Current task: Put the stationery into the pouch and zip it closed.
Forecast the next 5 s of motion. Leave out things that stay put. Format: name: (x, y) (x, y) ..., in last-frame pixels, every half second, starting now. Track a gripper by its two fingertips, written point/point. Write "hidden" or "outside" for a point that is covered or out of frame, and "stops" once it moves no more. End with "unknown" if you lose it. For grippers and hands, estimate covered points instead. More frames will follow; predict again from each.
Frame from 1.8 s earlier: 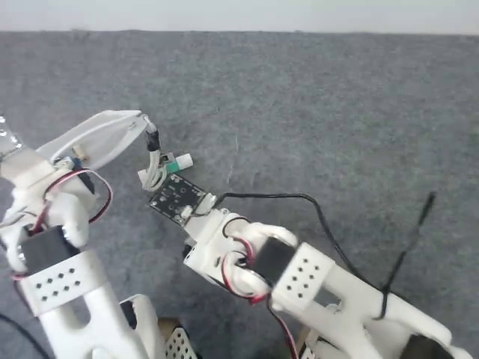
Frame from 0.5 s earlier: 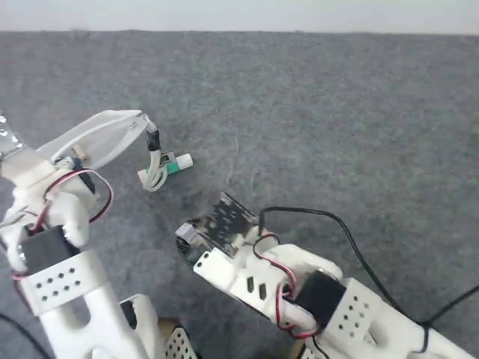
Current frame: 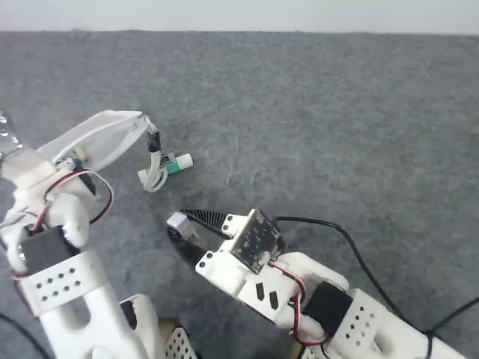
translucent mesh zipper pouch: (92, 150) (92, 150) (98, 148) (106, 146) (107, 146) (108, 146) (106, 143) (107, 145) (107, 145) (100, 146) (85, 153)
lilac eraser: (183, 226) (169, 205) (147, 187) (142, 146) (128, 138) (126, 126) (121, 123) hidden hidden hidden hidden
left gripper: (78, 181)/(83, 187) (78, 181)/(83, 187) (86, 178)/(91, 184) (94, 176)/(99, 182) (96, 176)/(101, 182) (96, 176)/(101, 182) (96, 176)/(101, 182) (97, 176)/(102, 182) (96, 176)/(102, 182) (89, 178)/(94, 184) (68, 187)/(73, 193)
right gripper: (168, 225)/(180, 210) (154, 205)/(168, 188) (131, 189)/(145, 170) (126, 145)/(141, 128) (113, 134)/(126, 121) (114, 124)/(125, 112) (108, 122)/(120, 110) (116, 133)/(130, 116) (124, 142)/(140, 124) (141, 141)/(157, 125) (161, 151)/(179, 139)

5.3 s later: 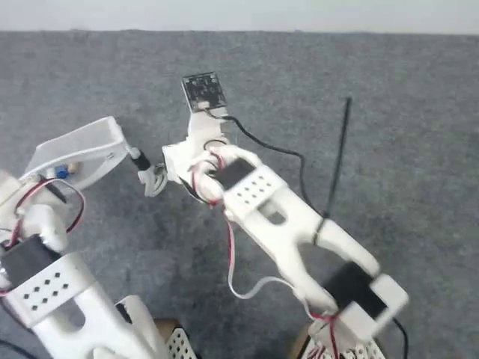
green and white glue stick: (165, 168) hidden hidden hidden (172, 189) (181, 212) (182, 212) hidden hidden hidden hidden
right gripper: (172, 164)/(193, 156) (165, 169)/(189, 163) (159, 173)/(183, 169) (159, 182)/(182, 177) (168, 196)/(189, 187) (185, 209)/(201, 194) (191, 214)/(204, 197) (191, 221)/(202, 202) (189, 228)/(195, 207) (187, 227)/(192, 207) (197, 225)/(204, 207)

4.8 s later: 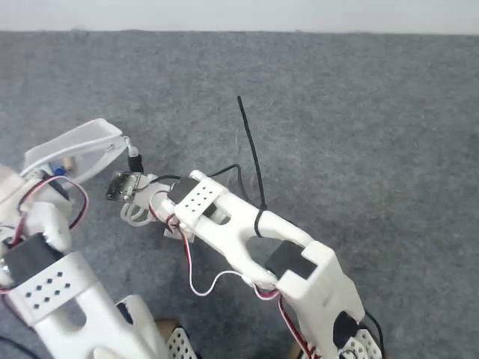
translucent mesh zipper pouch: (72, 158) (72, 158) (72, 158) (72, 157) (71, 157) (71, 156) (88, 151) (115, 152) (135, 177) (155, 203) (161, 213)
green and white glue stick: hidden hidden (223, 228) hidden hidden (213, 224) (217, 223) (223, 220) (233, 216) (244, 211) (258, 204)
left gripper: (53, 194)/(58, 200) (53, 194)/(58, 200) (53, 194)/(58, 200) (53, 193)/(58, 199) (53, 193)/(58, 199) (53, 192)/(58, 198) (72, 184)/(78, 190) (103, 177)/(108, 182) (116, 196)/(121, 201) (129, 215)/(133, 220) (141, 233)/(145, 237)
right gripper: (189, 224)/(195, 206) (211, 227)/(219, 209) (219, 230)/(228, 213) (215, 230)/(224, 214) (210, 227)/(218, 214) (209, 228)/(217, 217) (213, 228)/(221, 216) (216, 224)/(225, 211) (220, 216)/(234, 202) (225, 208)/(243, 192) (242, 193)/(263, 181)

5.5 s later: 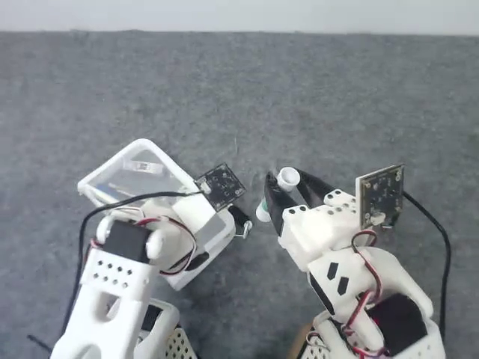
translucent mesh zipper pouch: (156, 212) (153, 207) (126, 174) (113, 167) (104, 168) (102, 164) (99, 160) (98, 157) (113, 157) (147, 163) (162, 157)
lilac eraser: (144, 167) (141, 164) (118, 139) (109, 130) (106, 128) (105, 124) (105, 121) (105, 118) (104, 117) hidden hidden
green and white glue stick: (276, 195) (280, 200) (281, 200) (281, 200) (281, 200) (281, 200) (281, 200) (281, 200) (274, 199) (265, 191) (285, 176)
left gripper: (153, 250)/(157, 254) (150, 245)/(154, 249) (126, 219)/(131, 223) (108, 216)/(114, 220) (94, 221)/(100, 224) (89, 218)/(94, 221) (83, 215)/(88, 218) (79, 212)/(85, 215) (88, 199)/(93, 203) (110, 175)/(113, 181) (122, 158)/(123, 164)
right gripper: (269, 172)/(289, 168) (270, 171)/(283, 168) (270, 171)/(281, 168) (270, 171)/(281, 168) (270, 171)/(281, 168) (270, 171)/(281, 168) (270, 171)/(281, 168) (270, 170)/(281, 168) (270, 165)/(281, 165) (264, 158)/(276, 160) (287, 150)/(300, 147)

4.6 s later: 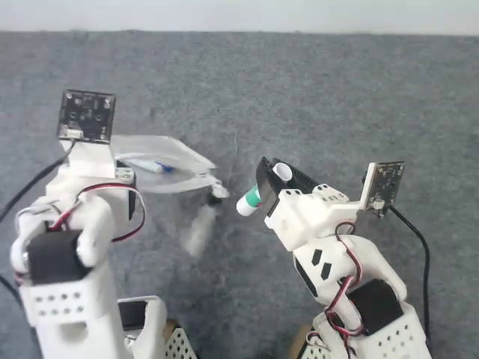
translucent mesh zipper pouch: (153, 165) (165, 156) stops
green and white glue stick: (263, 190) (291, 172) (220, 147) (189, 142) (158, 151) (144, 152) (142, 151) (142, 151) (143, 152) (143, 152) (147, 152)
left gripper: (115, 171)/(117, 177) (123, 155)/(125, 161) (124, 153)/(126, 159) (123, 153)/(125, 159) (123, 153)/(124, 159) (123, 153)/(124, 159) (123, 153)/(124, 159) (123, 153)/(124, 159) (123, 153)/(124, 159) (123, 153)/(124, 159) (129, 151)/(130, 157)
right gripper: (263, 157)/(275, 159) (293, 148)/(307, 144) (213, 125)/(225, 117) (174, 122)/(182, 117) (181, 135)/(204, 115) (210, 163)/(236, 146) (219, 173)/(242, 158) (220, 174)/(241, 161) (221, 174)/(239, 162) (222, 174)/(237, 164) (224, 191)/(237, 179)

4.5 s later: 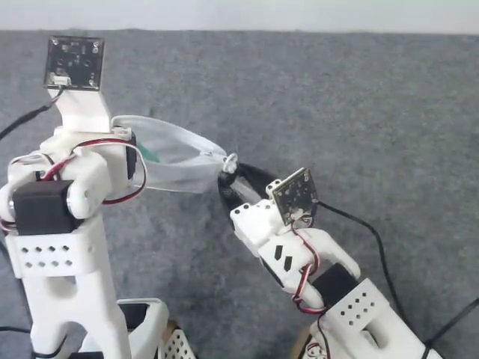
translucent mesh zipper pouch: (165, 155) (167, 155) (170, 156) (214, 166) (251, 177) (257, 175) (256, 170) (254, 168) (254, 166) stops
green and white glue stick: (143, 152) (147, 152) (150, 153) (212, 158) (259, 170) (268, 170) (270, 164) (269, 161) (270, 157) stops
left gripper: (123, 153)/(124, 159) (129, 151)/(130, 157) (135, 149)/(136, 156) (201, 158)/(208, 164) (229, 158)/(247, 172) (201, 167)/(228, 193) (196, 181)/(228, 218) (205, 185)/(240, 228) (203, 171)/(240, 209) (206, 179)/(238, 211) (227, 171)/(251, 207)
right gripper: (222, 174)/(237, 164) (224, 191)/(237, 179) (226, 209)/(237, 194) (223, 236)/(232, 217) (226, 246)/(233, 226) (242, 226)/(252, 208) (251, 212)/(264, 194) (252, 209)/(266, 191) (254, 204)/(268, 187) (257, 199)/(272, 182) (257, 199)/(272, 182)

